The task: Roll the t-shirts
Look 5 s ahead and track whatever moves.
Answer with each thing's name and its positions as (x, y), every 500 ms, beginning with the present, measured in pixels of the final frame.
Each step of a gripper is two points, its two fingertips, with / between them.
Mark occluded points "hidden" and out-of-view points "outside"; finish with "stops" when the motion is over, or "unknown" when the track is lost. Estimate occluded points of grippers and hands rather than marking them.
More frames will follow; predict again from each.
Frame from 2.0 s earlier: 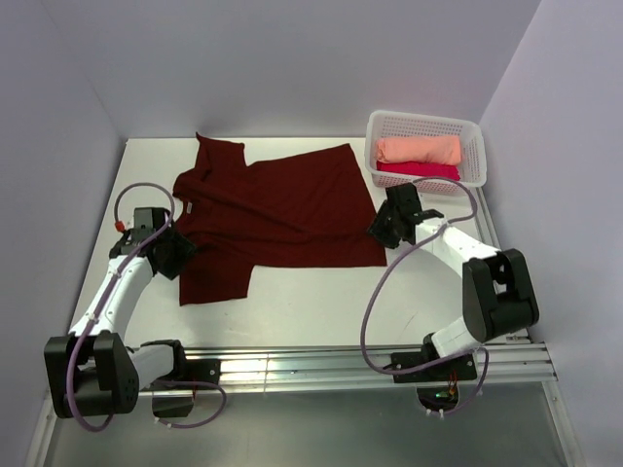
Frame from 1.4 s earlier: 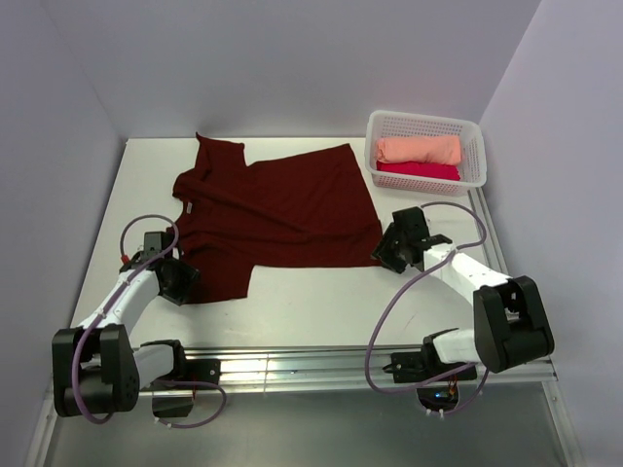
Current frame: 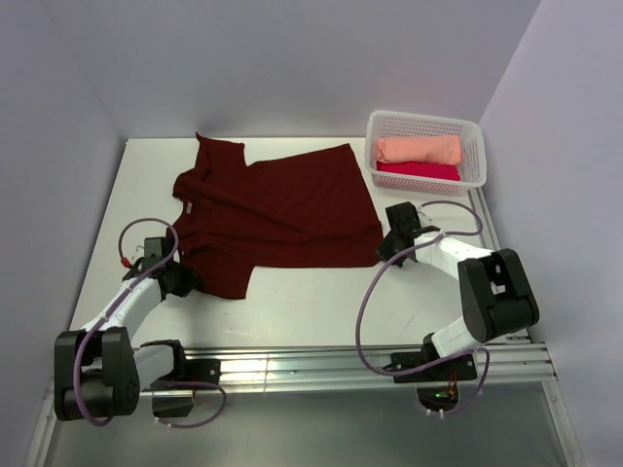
maroon t-shirt: (271, 217) (270, 219) (270, 221) (269, 223) (268, 224) (266, 222) (264, 216) (263, 210) stops
robot's left gripper: (196, 281)/(196, 281) (194, 290)/(194, 290) (187, 281)/(187, 281) (180, 280)/(180, 280) (173, 280)/(173, 280) (168, 271)/(168, 271) (167, 255)/(167, 255) (171, 239)/(171, 239) (175, 225)/(175, 225) (176, 212)/(176, 212) (179, 207)/(179, 207)
robot's right gripper: (381, 257)/(381, 257) (383, 254)/(383, 254) (383, 256)/(383, 256) (376, 269)/(376, 269) (377, 271)/(377, 271) (376, 266)/(376, 266) (373, 243)/(373, 243) (373, 232)/(373, 232) (373, 224)/(373, 224) stops

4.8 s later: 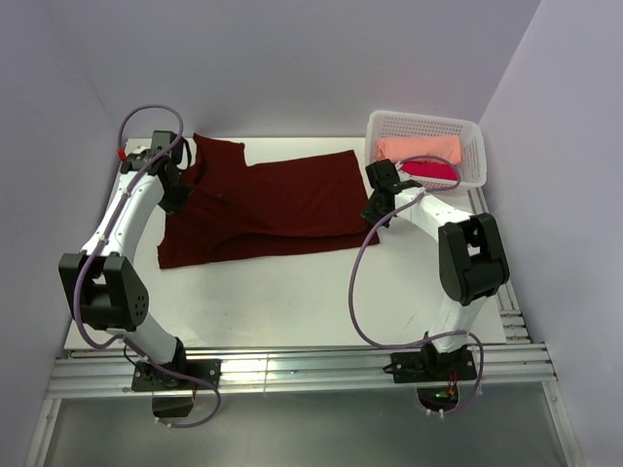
maroon t-shirt: (263, 206) (263, 206) (263, 205) (263, 205) (263, 205) (263, 205) (265, 206) (266, 206) (265, 205) (263, 191) (269, 219)
robot's left gripper: (178, 209)/(178, 209) (180, 200)/(180, 200) (168, 197)/(190, 178) (172, 234)/(192, 214) (180, 262)/(199, 242) (178, 272)/(190, 253) (180, 273)/(188, 259) (173, 269)/(179, 257) (173, 260)/(173, 260) (152, 209)/(152, 209) (174, 286)/(174, 286)
robot's right gripper: (370, 222)/(370, 222) (369, 218)/(369, 218) (364, 207)/(375, 214) (371, 234)/(381, 241) (368, 235)/(375, 241) (375, 239)/(375, 239) (376, 241)/(376, 241) (376, 242)/(376, 242) (377, 244)/(377, 244) (372, 195)/(372, 195) (381, 262)/(381, 262)

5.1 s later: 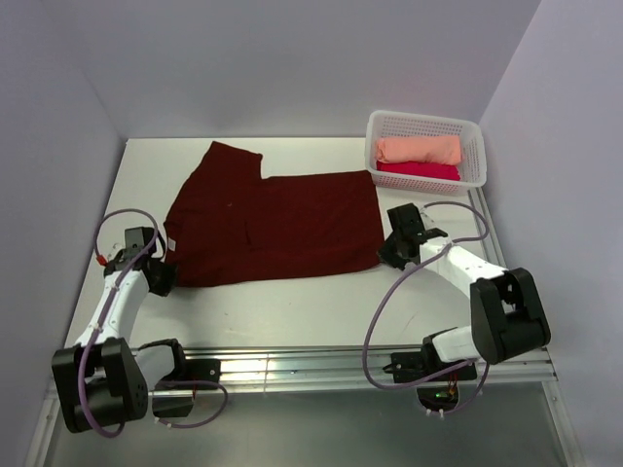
robot's left gripper: (173, 284)/(173, 284) (166, 284)/(166, 284) (149, 299)/(158, 274) (147, 269)/(160, 247) (166, 271)/(177, 258) (161, 254)/(179, 231) (160, 199)/(180, 174) (180, 155)/(197, 137) (202, 163)/(219, 151) (205, 160)/(219, 152) (212, 156)/(220, 152)
robot's right gripper: (381, 259)/(381, 259) (383, 265)/(383, 265) (384, 268)/(384, 268) (387, 275)/(389, 277) (387, 273)/(399, 281) (383, 248)/(393, 254) (363, 226)/(383, 234) (357, 221)/(376, 227) (354, 221)/(371, 226) stops

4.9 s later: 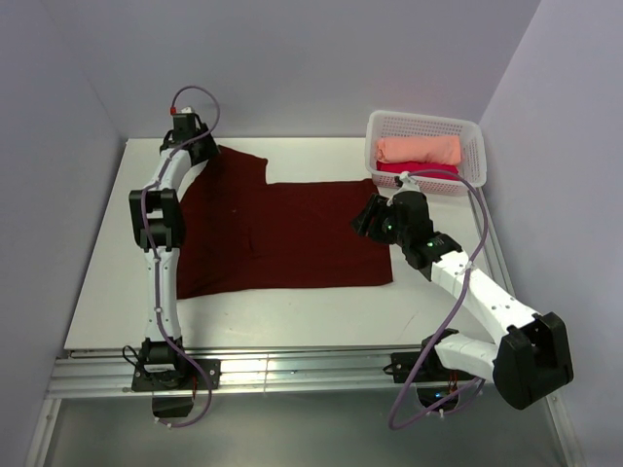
robot's left gripper: (207, 158)/(219, 153) (213, 157)/(225, 152) (204, 161)/(222, 153) (205, 163)/(223, 158) (209, 163)/(224, 161) (221, 161)/(221, 161) (215, 167)/(215, 167) (211, 174)/(211, 174) (201, 183)/(201, 183) (186, 186)/(186, 186) (182, 188)/(182, 188)
robot's right gripper: (351, 222)/(367, 226) (351, 222)/(367, 227) (351, 223)/(367, 227) (348, 225)/(364, 229) (348, 225)/(364, 229) (348, 225)/(364, 229) (347, 228)/(363, 232) (343, 200)/(359, 205) (334, 188)/(349, 193) (345, 183)/(362, 189) (333, 170)/(349, 176)

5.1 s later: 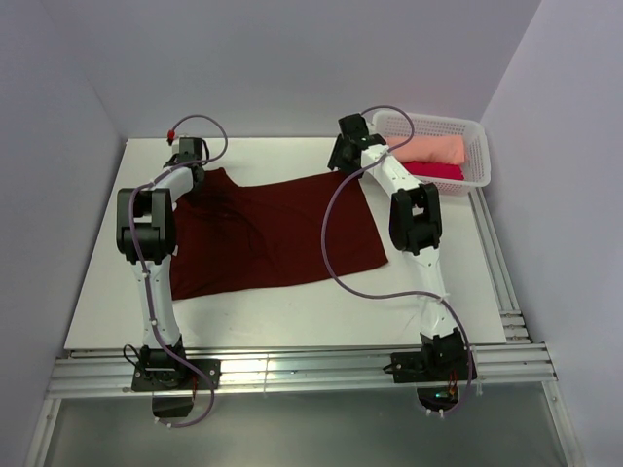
robot's left gripper: (182, 188)/(182, 188) (182, 188)/(182, 188) (183, 187)/(183, 187) (191, 181)/(191, 181) (190, 166)/(190, 166) (193, 164)/(193, 164) (190, 151)/(190, 151) (196, 164)/(196, 164) (199, 166)/(199, 166) (201, 173)/(201, 173) (201, 180)/(201, 180)
robot's right gripper: (334, 170)/(350, 175) (343, 174)/(351, 177) (347, 176)/(347, 176) (348, 176)/(348, 176) (349, 167)/(349, 167) (351, 170)/(351, 170) (358, 173)/(358, 173) (361, 181)/(361, 181) (366, 182)/(366, 182) (373, 189)/(373, 189) (376, 196)/(376, 196)

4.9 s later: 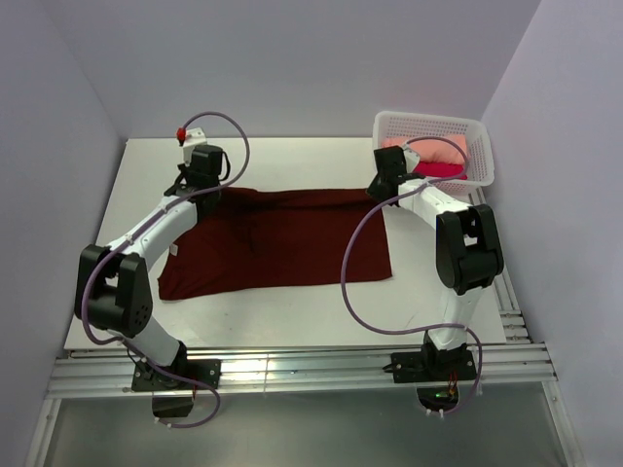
robot's left gripper: (202, 181)/(202, 181) (206, 184)/(206, 184) (204, 201)/(204, 201) (202, 217)/(202, 217) (197, 226)/(197, 226) (195, 232)/(195, 232) (193, 229)/(193, 229) (192, 245)/(192, 245) (201, 243)/(208, 239) (189, 235)/(197, 230) (174, 216)/(181, 211)
robot's right gripper: (375, 195)/(375, 195) (376, 200)/(376, 200) (376, 200)/(376, 200) (377, 208)/(377, 208) (378, 214)/(378, 214) (378, 217)/(378, 217) (380, 213)/(380, 213) (377, 225)/(384, 229) (376, 214)/(384, 220) (341, 214)/(347, 217) (274, 209)/(288, 211)

